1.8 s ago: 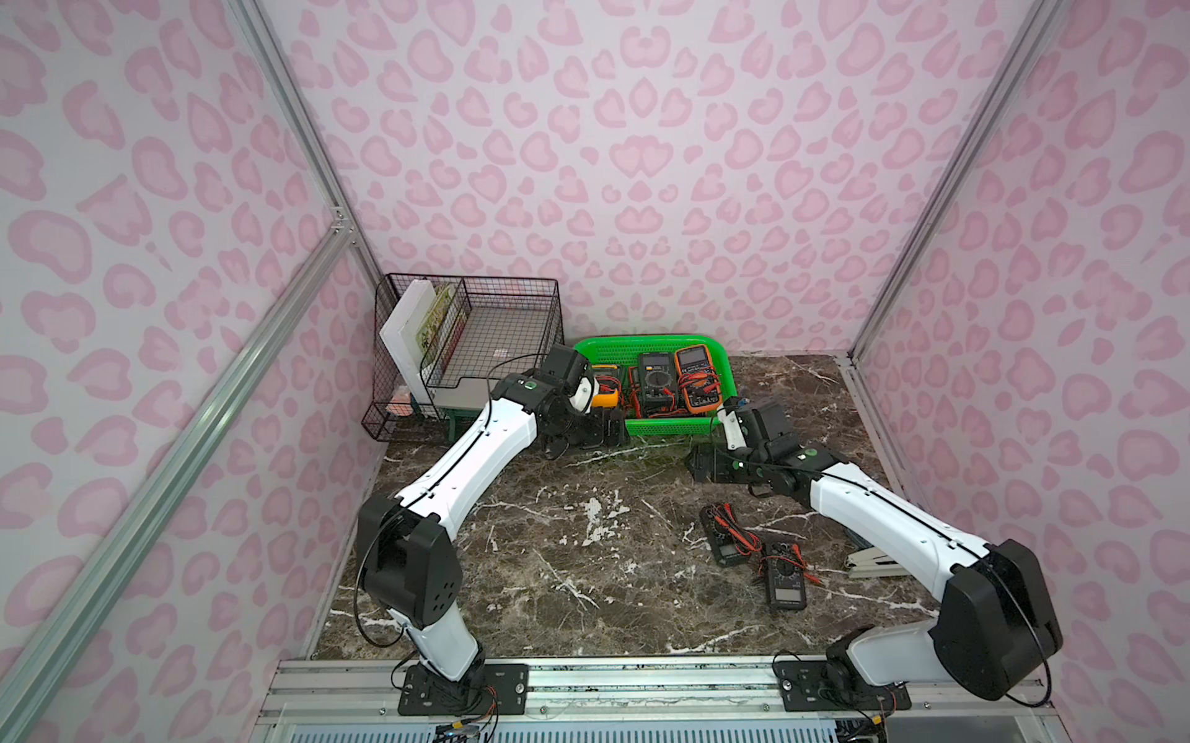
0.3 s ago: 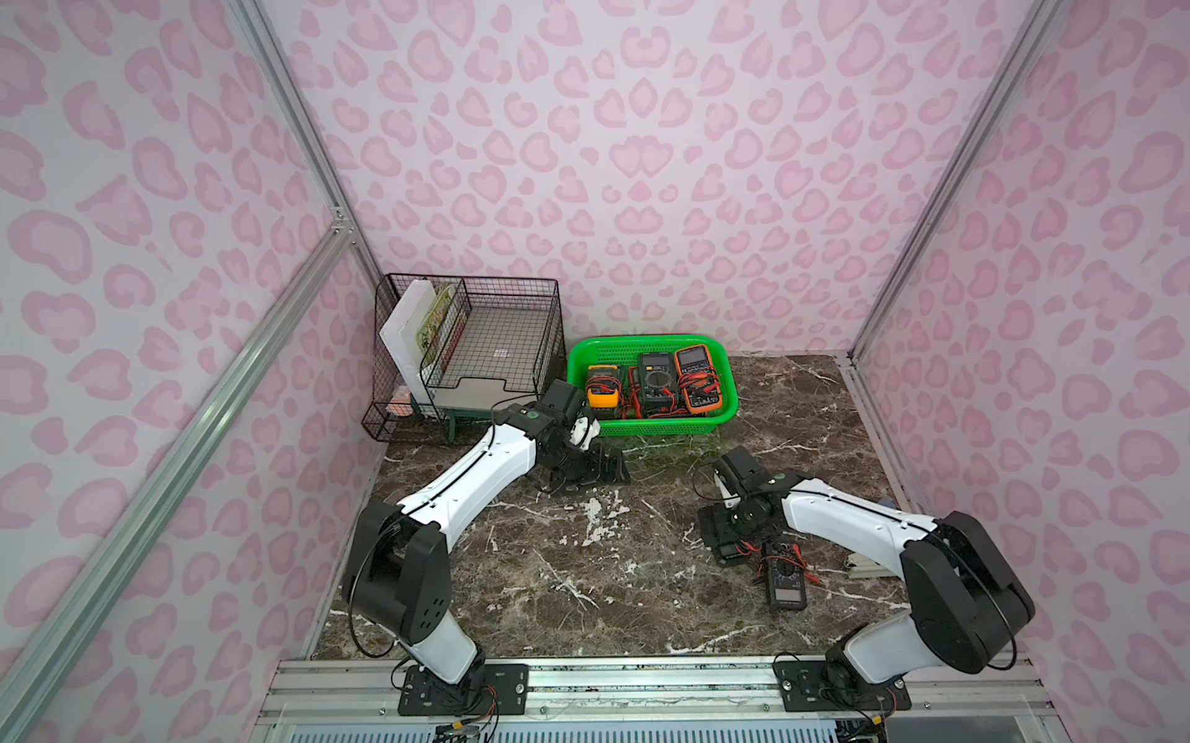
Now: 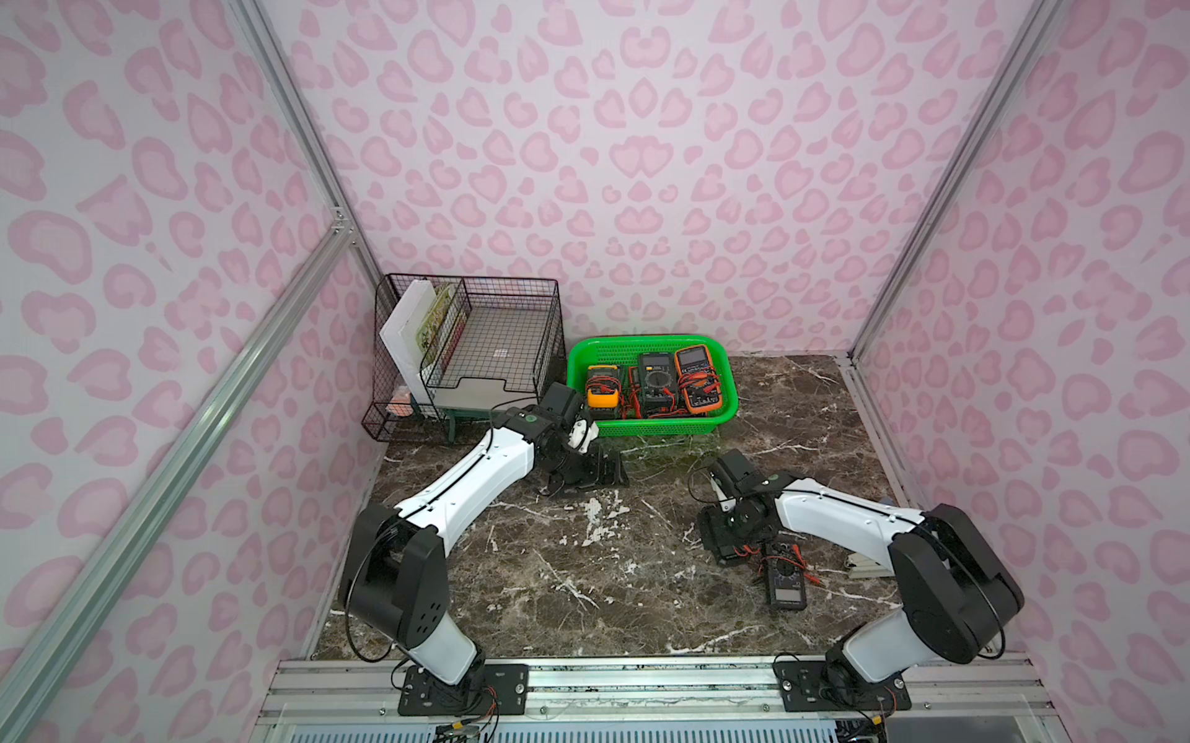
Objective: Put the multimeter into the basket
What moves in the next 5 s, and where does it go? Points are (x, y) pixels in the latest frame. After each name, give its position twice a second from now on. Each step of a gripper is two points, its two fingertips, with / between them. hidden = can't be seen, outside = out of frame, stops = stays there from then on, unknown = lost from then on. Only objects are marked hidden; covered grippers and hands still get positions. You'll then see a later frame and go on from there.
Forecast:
black multimeter wrapped in red leads: (723, 533) (720, 533) (707, 504) (697, 483) (685, 463) (669, 442) (652, 414) (643, 394) (638, 386) stops
left gripper: (627, 485)/(623, 461) (625, 485)/(621, 461) (623, 471)/(620, 447) (615, 461)/(612, 436) (606, 450)/(602, 425) (589, 434)/(584, 409) (574, 413)/(567, 388) (578, 400)/(569, 375) stops
right gripper: (708, 546)/(701, 518) (707, 542)/(699, 516) (694, 516)/(688, 486) (684, 493)/(678, 463) (671, 470)/(667, 441) (656, 450)/(652, 421) (639, 423)/(638, 395) (631, 400)/(631, 373) stops

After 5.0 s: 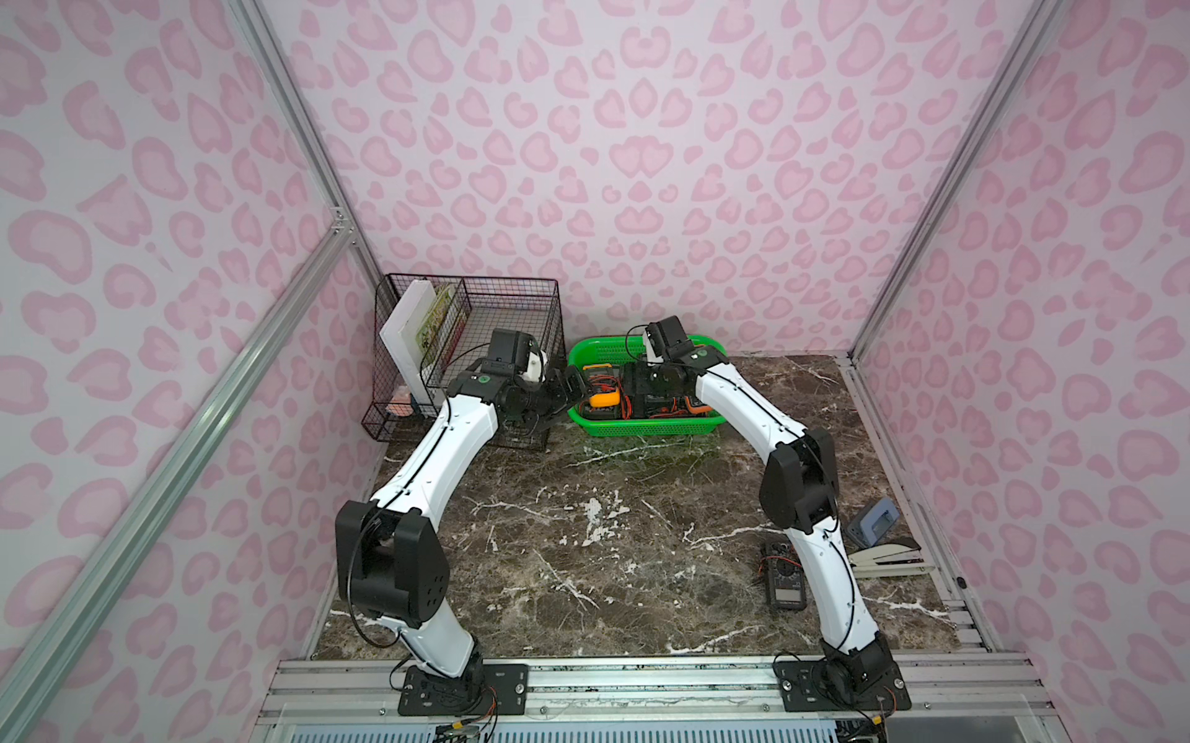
black multimeter with grey display: (785, 576) (785, 576) (785, 576) (785, 576) (785, 576) (785, 576) (785, 576) (783, 575) (779, 574) (773, 566) (766, 544)
left gripper: (586, 396)/(576, 371) (586, 397)/(576, 373) (598, 414)/(591, 388) (610, 442)/(606, 416) (636, 470)/(634, 444) (653, 481)/(656, 453) (662, 481)/(665, 453) (669, 475)/(671, 447) (672, 471)/(674, 443) (672, 467)/(674, 438) (667, 454)/(667, 425)
right gripper: (625, 394)/(625, 366) (629, 389)/(631, 360) (650, 406)/(650, 376) (677, 442)/(679, 414) (720, 479)/(725, 450) (757, 520)/(766, 490) (762, 551)/(772, 520) (760, 562)/(769, 532) (756, 568)/(765, 540) (753, 564)/(762, 535) (748, 542)/(757, 513)

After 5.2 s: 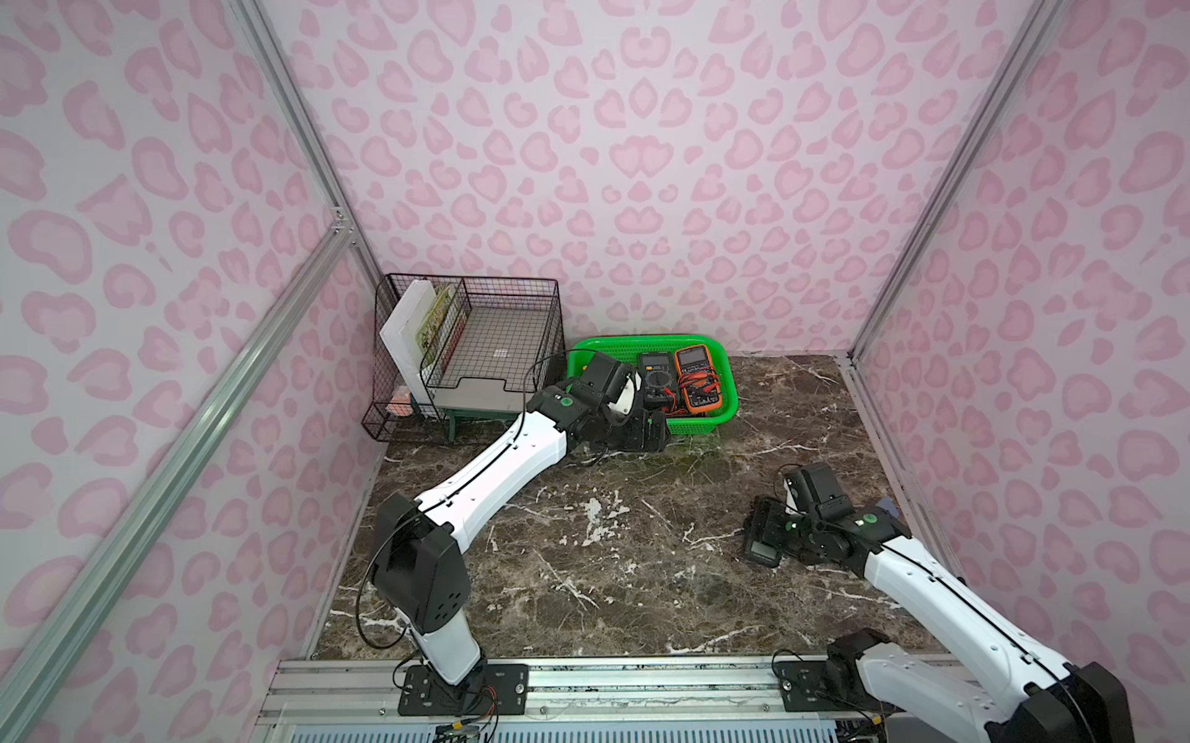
black multimeter with grey display: (764, 533) (757, 498) (746, 466) (725, 437) (705, 407) (691, 388) (678, 373) (668, 374) stops
left gripper: (664, 448)/(664, 418) (643, 433)/(643, 403) (628, 424)/(627, 394) (621, 418)/(621, 388) (617, 409)/(614, 381) (616, 401)/(609, 375) (615, 395)/(605, 370) (611, 394)/(602, 370) (610, 396)/(601, 371) (607, 396)/(599, 371) (595, 396)/(589, 369)
right gripper: (746, 531)/(755, 502) (738, 498)/(747, 468) (725, 466)/(733, 437) (707, 440)/(712, 411) (690, 411)/(694, 381) (675, 391)/(678, 362) (662, 376)/(664, 348) (653, 378)/(655, 350) (647, 381)/(648, 353) (650, 378)/(650, 348) (672, 377)/(674, 348)

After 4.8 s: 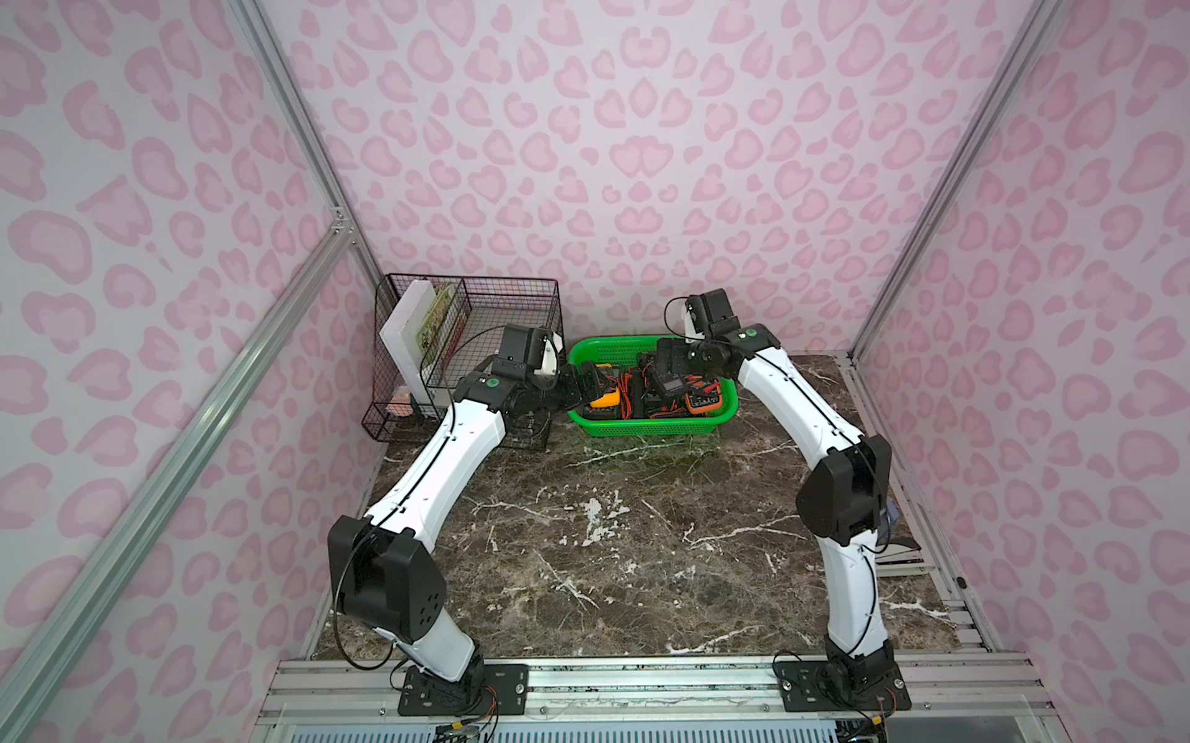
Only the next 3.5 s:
left gripper: (602, 396)/(597, 370) (584, 398)/(578, 368) (559, 435)/(558, 403) (541, 462)/(541, 432) (525, 486)/(525, 459) (517, 494)/(517, 468) stops
right gripper: (658, 371)/(658, 342) (694, 386)/(697, 357) (762, 419)/(767, 389) (783, 449)/(788, 423) (792, 479)/(798, 456) (791, 491)/(795, 471) stops

